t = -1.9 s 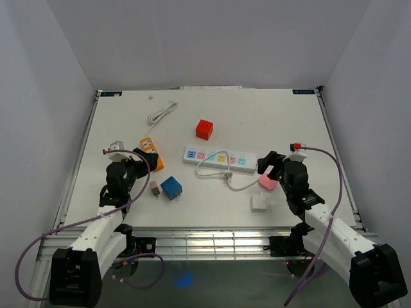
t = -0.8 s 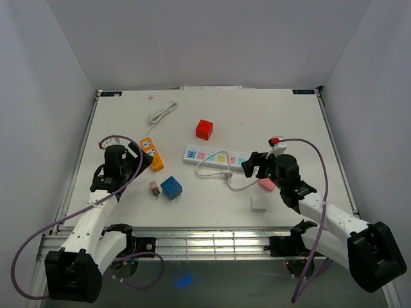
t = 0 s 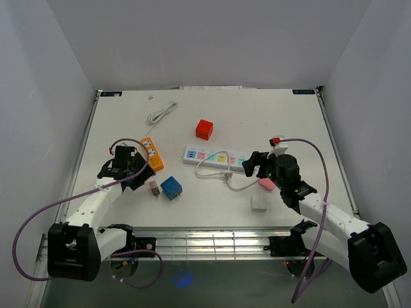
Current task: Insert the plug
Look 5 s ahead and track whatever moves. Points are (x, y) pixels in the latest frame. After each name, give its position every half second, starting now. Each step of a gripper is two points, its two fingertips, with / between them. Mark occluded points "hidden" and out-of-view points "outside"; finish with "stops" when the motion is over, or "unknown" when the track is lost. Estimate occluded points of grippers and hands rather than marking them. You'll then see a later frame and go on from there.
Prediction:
small brown plug adapter: (155, 188) (155, 188) (155, 188) (155, 183) (159, 170) (172, 158) (182, 153) (189, 150) (191, 149) (194, 148) (200, 154)
robot's left gripper: (143, 182)/(154, 173) (147, 183)/(157, 176) (149, 184)/(159, 179) (152, 183)/(158, 180) (153, 160)/(159, 158) (170, 149)/(175, 150) (179, 146)/(183, 145) (186, 142)/(191, 142) (188, 143)/(193, 142) (190, 143)/(194, 142) (191, 136)/(202, 134)
robot's right gripper: (243, 162)/(260, 160) (245, 162)/(262, 161) (245, 164)/(262, 163) (245, 165)/(262, 164) (237, 162)/(254, 160) (216, 140)/(229, 136) (200, 157)/(213, 151) (187, 159)/(202, 153) (186, 155)/(197, 150) (188, 153)/(195, 150) (195, 161)/(201, 155)

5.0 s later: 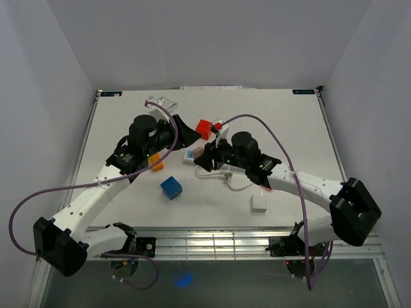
small brown plug adapter: (200, 153) (204, 159) (205, 163) (203, 167) (202, 169) (201, 169) (201, 169) (199, 169) (187, 162) (170, 148) (156, 141)
robot's left gripper: (191, 137)/(201, 135) (192, 153)/(204, 151) (195, 160)/(209, 157) (199, 160)/(209, 158) (198, 162)/(207, 160) (197, 165)/(206, 163) (199, 167)/(205, 166) (201, 167)/(206, 167) (181, 158)/(187, 156) (165, 146)/(171, 143) (149, 134)/(155, 131)
robot's right gripper: (194, 160)/(201, 154) (202, 167)/(207, 158) (201, 168)/(206, 159) (201, 172)/(205, 163) (199, 175)/(204, 166) (200, 175)/(204, 166) (200, 175)/(204, 166) (200, 177)/(205, 166) (203, 174)/(215, 157) (214, 171)/(229, 157) (216, 169)/(232, 157)

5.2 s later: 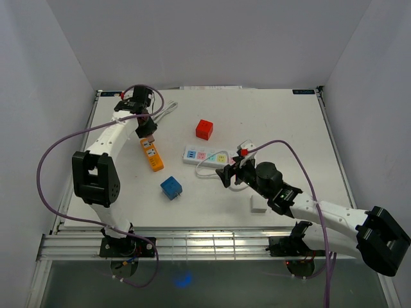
robot's left gripper: (145, 135)/(151, 133) (142, 138)/(148, 135) (144, 138)/(149, 135) (143, 140)/(148, 138) (144, 141)/(149, 138) (145, 140)/(151, 138) (145, 145)/(157, 140) (143, 138)/(162, 131) (143, 153)/(163, 147) (139, 158)/(157, 150) (139, 162)/(156, 152)
robot's right gripper: (216, 169)/(232, 158) (215, 171)/(231, 159) (215, 171)/(230, 160) (215, 171)/(230, 160) (215, 171)/(231, 160) (214, 171)/(230, 160) (213, 172)/(229, 161) (212, 174)/(227, 163) (195, 183)/(206, 168) (177, 191)/(188, 175) (168, 196)/(178, 179)

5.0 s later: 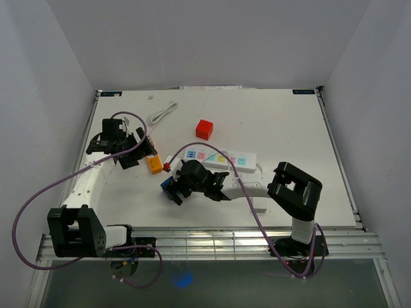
blue cube plug adapter: (171, 188) (175, 185) (183, 178) (190, 167) (190, 164) (190, 164) (189, 161) (184, 154) (178, 150) (169, 155) (159, 151)
robot's left gripper: (139, 162)/(156, 152) (146, 165)/(161, 154) (170, 166)/(185, 152) (174, 169)/(189, 153) (180, 166)/(194, 149) (184, 166)/(195, 154) (185, 166)/(196, 156) (176, 148)/(187, 145) (174, 143)/(185, 151) (165, 146)/(176, 157) (156, 142)/(165, 152)
robot's right gripper: (168, 196)/(178, 179) (174, 195)/(182, 182) (183, 186)/(191, 173) (192, 176)/(202, 163) (188, 176)/(198, 162) (190, 175)/(198, 161) (185, 181)/(196, 161) (186, 182)/(197, 160) (197, 173)/(205, 154) (195, 174)/(202, 155) (197, 185)/(204, 169)

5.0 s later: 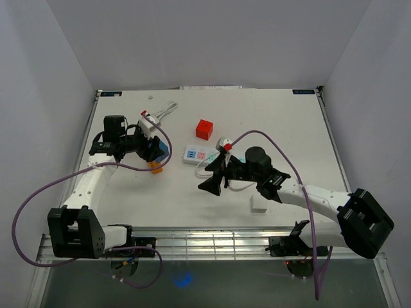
blue cube plug adapter: (159, 151) (157, 150) (150, 148) (150, 148) (150, 148) (153, 148) (153, 148) (163, 156) (173, 163) stops
orange power strip: (152, 157) (152, 157) (152, 157) (152, 157) (152, 156) (152, 156) (153, 156) (164, 164) (173, 172) stops
bundled white cord: (162, 114) (162, 114) (162, 114) (162, 114) (162, 114) (162, 114) (162, 114) (163, 119) (164, 123) stops
robot's left gripper: (156, 142)/(165, 152) (156, 141)/(161, 152) (148, 139)/(154, 149) (148, 139)/(154, 149) (149, 139)/(154, 149) (154, 140)/(158, 151) (152, 139)/(157, 150) (156, 142)/(162, 152) (175, 155)/(181, 165) stops
robot's right gripper: (197, 185)/(204, 169) (198, 189)/(204, 173) (197, 190)/(204, 175) (197, 191)/(204, 175) (197, 191)/(204, 176) (197, 191)/(204, 176) (197, 191)/(204, 176) (197, 191)/(204, 176) (196, 187)/(204, 172) (187, 170)/(195, 158) (187, 171)/(195, 160)

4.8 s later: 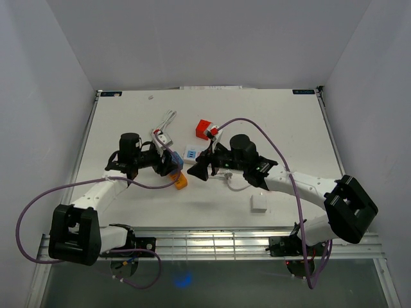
robot's right gripper: (187, 171)/(195, 160) (187, 171)/(195, 160) (179, 165)/(185, 158) (173, 161)/(175, 159) (170, 159)/(170, 158) (172, 163)/(172, 163) (167, 164)/(167, 164) (171, 160)/(171, 160) (171, 163)/(172, 163) (169, 153)/(169, 153) (174, 162)/(174, 162)

